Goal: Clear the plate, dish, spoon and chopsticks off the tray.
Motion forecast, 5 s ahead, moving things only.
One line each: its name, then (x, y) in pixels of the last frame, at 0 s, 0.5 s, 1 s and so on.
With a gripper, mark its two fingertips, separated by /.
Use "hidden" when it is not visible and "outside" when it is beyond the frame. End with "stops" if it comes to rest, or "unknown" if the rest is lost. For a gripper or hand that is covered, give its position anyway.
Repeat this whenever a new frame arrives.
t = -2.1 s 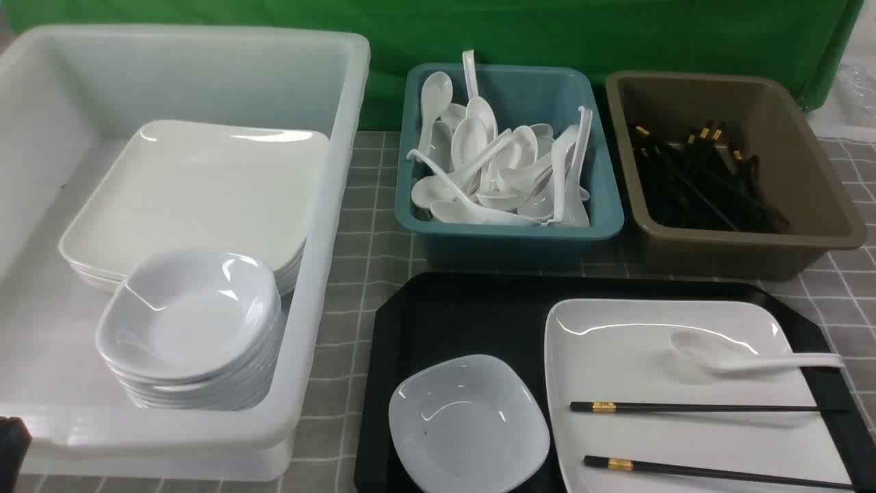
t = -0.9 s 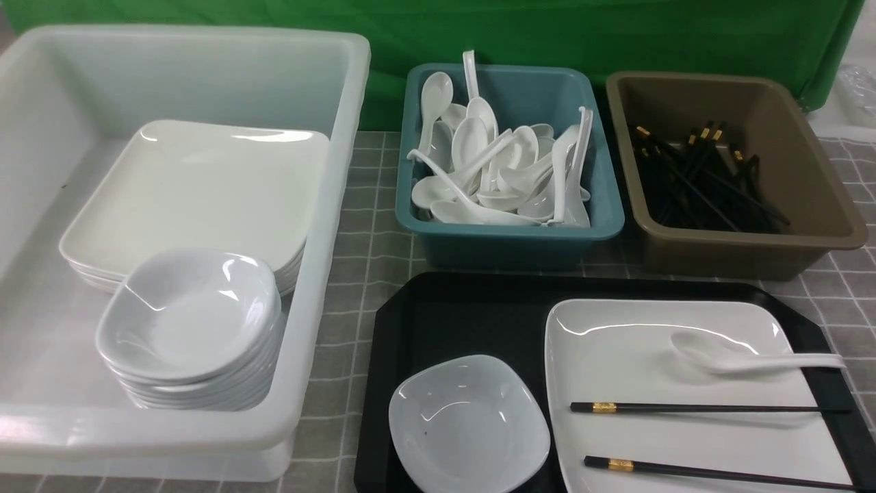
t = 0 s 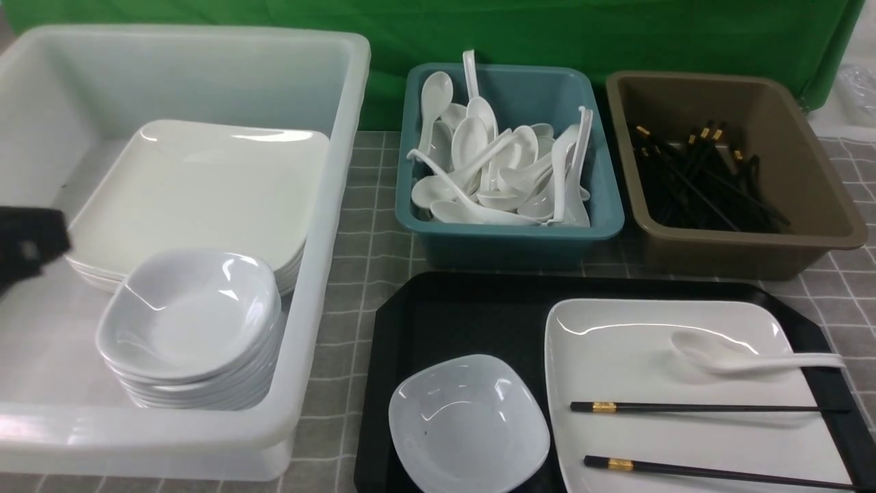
black chopstick with gold band: (710, 408) (710, 408) (710, 408) (710, 408) (710, 408) (710, 408) (711, 438) (708, 395) (683, 198) (715, 142) (714, 155)
black chopstick with gold band: (723, 474) (723, 474) (723, 474) (723, 474) (723, 474) (722, 468) (722, 445) (715, 400) (687, 203) (718, 145) (722, 160)
robot's left gripper: (57, 230)/(58, 229) (248, 342)/(248, 342) (310, 367)/(311, 367) (316, 352)/(317, 352) (325, 326)/(326, 326) (329, 313)/(330, 314) (330, 312)/(330, 312) (334, 293)/(335, 293) (371, 47)/(372, 47) (548, 125)/(549, 125) (568, 182)/(569, 182)
robot's right gripper: outside (824, 403)/(826, 401) (681, 418)/(697, 387) (641, 471)/(658, 398) (631, 474)/(641, 399) (619, 460)/(631, 388) (624, 432)/(627, 416) (626, 404)/(630, 388) (614, 81)/(628, 66) (700, 4)/outside (699, 54)/(744, 32)

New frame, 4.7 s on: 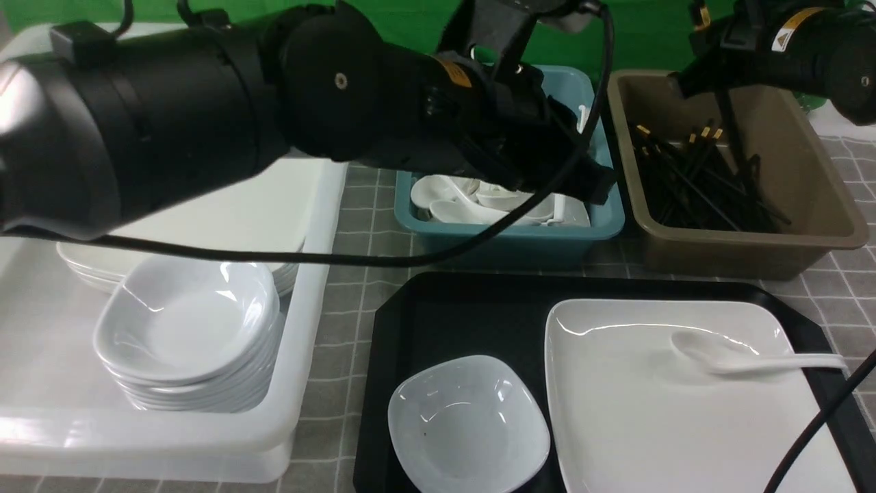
black chopstick with gold band: (728, 119) (705, 179) stops
black chopstick with gold band: (731, 122) (716, 185) stops
white soup spoon: (749, 356) (749, 356) (749, 356) (752, 358) (756, 360) (732, 327) (602, 157) (540, 102) (564, 174) stops
robot's left gripper: (579, 148)/(580, 148) (547, 218)/(547, 219) (506, 237)/(506, 238) (485, 265)/(486, 266) (501, 264)/(502, 264) (494, 267)/(495, 267) (394, 160)/(395, 161) (409, 103)/(410, 104) (407, 191)/(407, 191) (466, 348)/(467, 349) (456, 345)/(489, 378)
robot's right gripper: (698, 42)/(714, 33) (772, 46)/(808, 33) (808, 290)/(813, 287) (773, 369)/(792, 317) (761, 388)/(776, 343) (754, 364)/(760, 350) (599, 157)/(611, 143) (497, 93)/(521, 80) (626, 55)/(642, 42) outside outside

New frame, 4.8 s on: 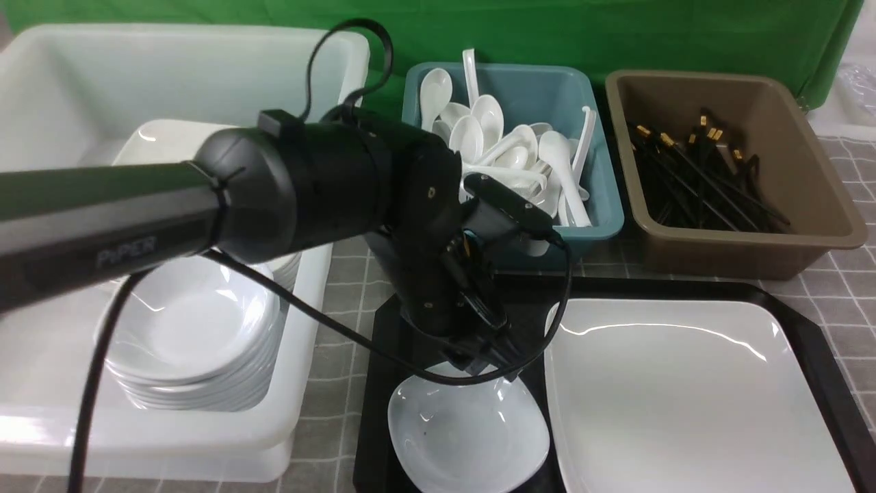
small white dish: (468, 425) (471, 418) (479, 422) (484, 430) (510, 389) (401, 325) (188, 261) (161, 270) (182, 298) (190, 310) hidden
robot's left gripper: (466, 345)/(484, 361) (451, 353)/(487, 390) (451, 363)/(487, 395) (444, 394)/(460, 408) (468, 354)/(470, 356) (410, 194)/(413, 195) (75, 215)/(78, 215) (95, 253)/(107, 252) (15, 147)/(72, 146) (482, 278)/(483, 278) (533, 312)/(577, 335)
robot's right gripper: outside outside outside outside outside (752, 284)/(753, 281) (482, 262)/(483, 258) (432, 255)/(434, 251) (684, 188)/(686, 185) outside outside

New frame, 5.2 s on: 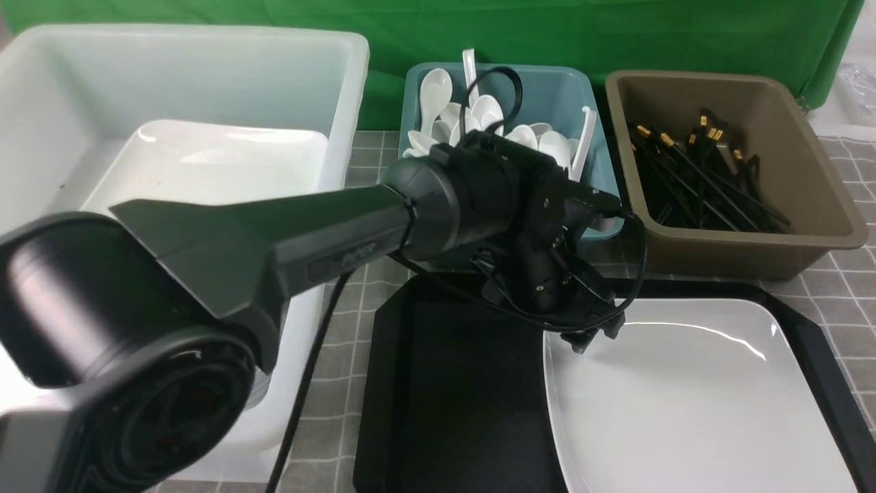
large white square plate: (690, 408) (702, 419) (668, 386) (636, 296) (510, 142) (257, 16) (161, 57) (197, 153) (200, 198) stops
robot's left gripper: (538, 315)/(587, 340) (578, 328)/(597, 335) (586, 268)/(590, 269) (585, 152)/(589, 154) outside outside outside (60, 139)/(63, 137) outside/(50, 188) (241, 52)/(244, 52) (283, 176)/(283, 176)
robot's right gripper: outside outside outside outside outside outside (368, 29)/(371, 27) (369, 32)/(372, 30) (372, 41)/(375, 39) outside outside

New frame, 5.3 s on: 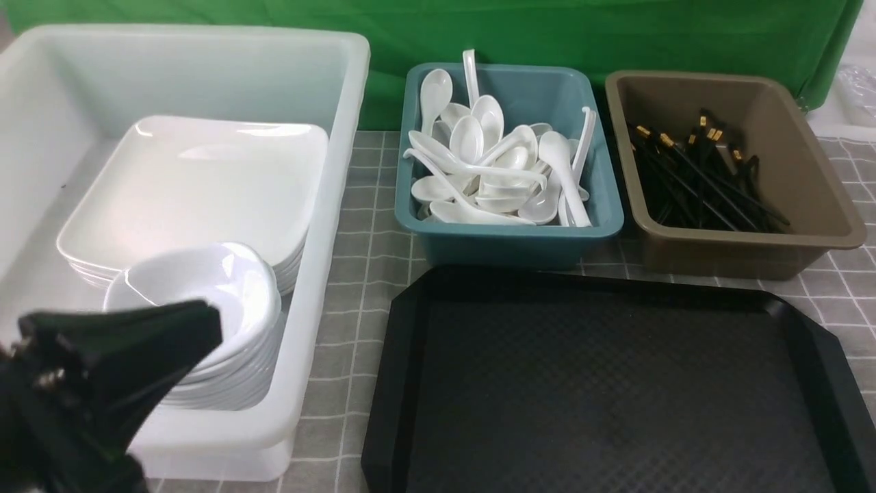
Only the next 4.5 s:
robot's left gripper: (213, 318)/(214, 318) (191, 341)/(192, 341) (146, 309)/(147, 310) outside (9, 429)/(10, 429) stops

